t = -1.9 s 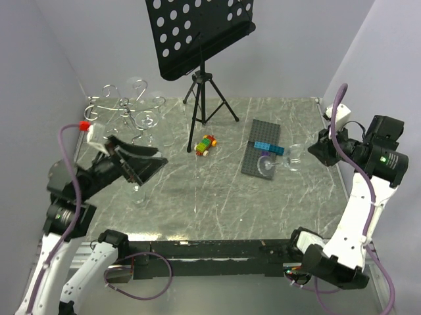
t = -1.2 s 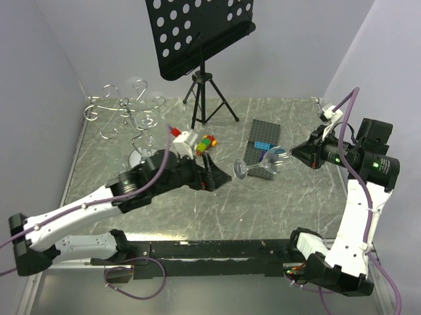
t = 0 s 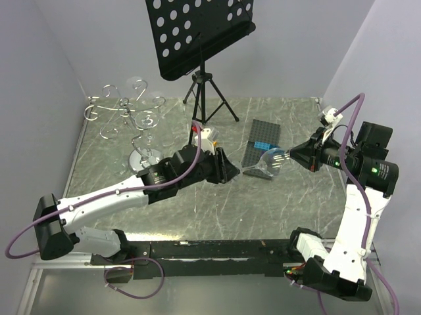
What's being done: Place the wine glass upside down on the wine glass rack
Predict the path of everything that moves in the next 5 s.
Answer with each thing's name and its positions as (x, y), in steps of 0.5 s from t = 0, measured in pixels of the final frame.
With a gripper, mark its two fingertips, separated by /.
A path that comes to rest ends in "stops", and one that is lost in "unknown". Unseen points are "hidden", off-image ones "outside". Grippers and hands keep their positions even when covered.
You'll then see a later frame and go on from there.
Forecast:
clear wine glass: (266, 163) (264, 163) (255, 166) (245, 171) (206, 157) (156, 131) (137, 114) (142, 89) (180, 37) hidden hidden
robot's left gripper: (232, 169)/(239, 170) (235, 165)/(235, 165) (224, 170)/(224, 170) (211, 170)/(211, 170) (175, 154)/(175, 154) (108, 131)/(108, 131) (89, 121)/(89, 121) (92, 107)/(92, 107) (126, 52)/(126, 52) (129, 0)/(130, 0) outside
robot's right gripper: (286, 152)/(287, 150) (286, 151)/(287, 150) (279, 162)/(286, 152) (277, 175)/(294, 152) (275, 172)/(292, 152) (274, 165)/(287, 152) stops

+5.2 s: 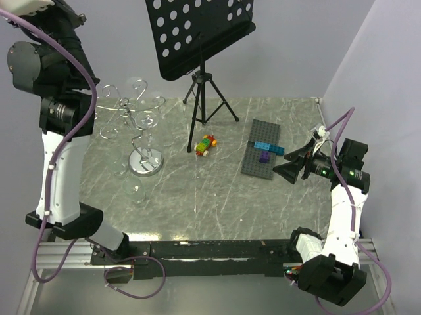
clear wine glass: hidden hidden (87, 14) (82, 35) (84, 52) (88, 70) (88, 76) (90, 83) (95, 90) (102, 94) (108, 96)
robot's left gripper: outside (32, 10)/(33, 10) (50, 37)/(50, 37) (52, 53)/(52, 53) (58, 63)/(58, 63) (64, 75)/(64, 75) (59, 77)/(60, 77) (64, 84)/(64, 84) (70, 87)/(70, 87) (79, 89)/(80, 90) (90, 92)/(90, 92)
robot's right gripper: (273, 167)/(284, 156) (273, 168)/(283, 156) (272, 170)/(281, 158) (271, 172)/(279, 160) stops

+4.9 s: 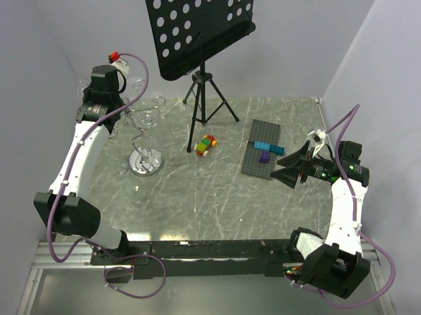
clear wine glass: (108, 96) (111, 97) (113, 98) stops
robot's left gripper: (88, 91)/(88, 92) (97, 95)/(97, 96) (101, 96)/(101, 96) (102, 96)/(102, 96) (104, 95)/(104, 95) (100, 93)/(101, 94) (102, 91)/(103, 91) (106, 89)/(106, 90) (107, 88)/(107, 88) (105, 86)/(106, 86) (104, 85)/(104, 85)

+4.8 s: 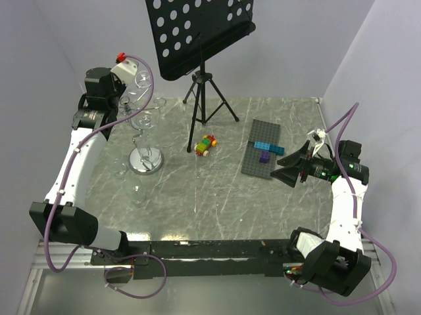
slender clear wine glass: (143, 100) (143, 100) (144, 100) (144, 100) (145, 101) (150, 106) (179, 127) stops
robot's left gripper: (104, 85)/(104, 85) (103, 84)/(103, 85) (104, 80)/(104, 80) (103, 81)/(103, 81) (101, 80)/(101, 81) (101, 81)/(101, 81) (102, 85)/(102, 86) (96, 85)/(106, 90) (83, 78)/(103, 84) (68, 78)/(103, 80) (94, 111)/(123, 113)

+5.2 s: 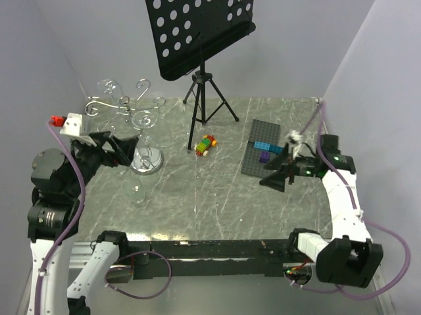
slender clear wine glass: (179, 129) (179, 129) (179, 129) (179, 129) (179, 129) (179, 129) (179, 129) (180, 133) (183, 142) (200, 152) (224, 150)
robot's left gripper: (111, 131)/(136, 135) (106, 156)/(129, 155) (92, 166)/(117, 162) (93, 168)/(118, 162) (94, 168)/(118, 163) (94, 168)/(118, 163) (95, 168)/(119, 162) (95, 167)/(119, 163) (104, 162)/(127, 162) (128, 151)/(145, 158) (158, 131)/(166, 135)
robot's right gripper: (259, 182)/(263, 167) (233, 174)/(227, 151) (206, 165)/(201, 146) (194, 161)/(190, 146) (190, 157)/(188, 146) (189, 157)/(187, 148) (187, 152)/(187, 151) (189, 160)/(189, 160) (194, 172)/(194, 172) (212, 184)/(212, 184) (241, 172)/(241, 172)

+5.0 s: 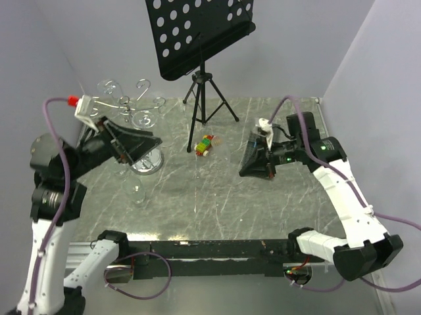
slender clear wine glass: (223, 150) (235, 146) (238, 144) (237, 143) (232, 144) (221, 145) (189, 128) (122, 99) (92, 73) (89, 52) (71, 39)
robot's left gripper: (152, 132)/(160, 137) (206, 139)/(216, 147) (232, 156)/(244, 163) (237, 158)/(244, 163) (244, 162)/(244, 162) (237, 165)/(237, 165) (205, 156)/(205, 156) (130, 121)/(130, 121) (135, 85)/(135, 85) (123, 57)/(123, 57) (96, 38)/(96, 38)
robot's right gripper: (239, 173)/(239, 173) (251, 163)/(251, 163) (252, 161)/(252, 161) (252, 160)/(252, 160) (252, 160)/(252, 160) (254, 173)/(253, 157) (270, 164)/(276, 150) stops

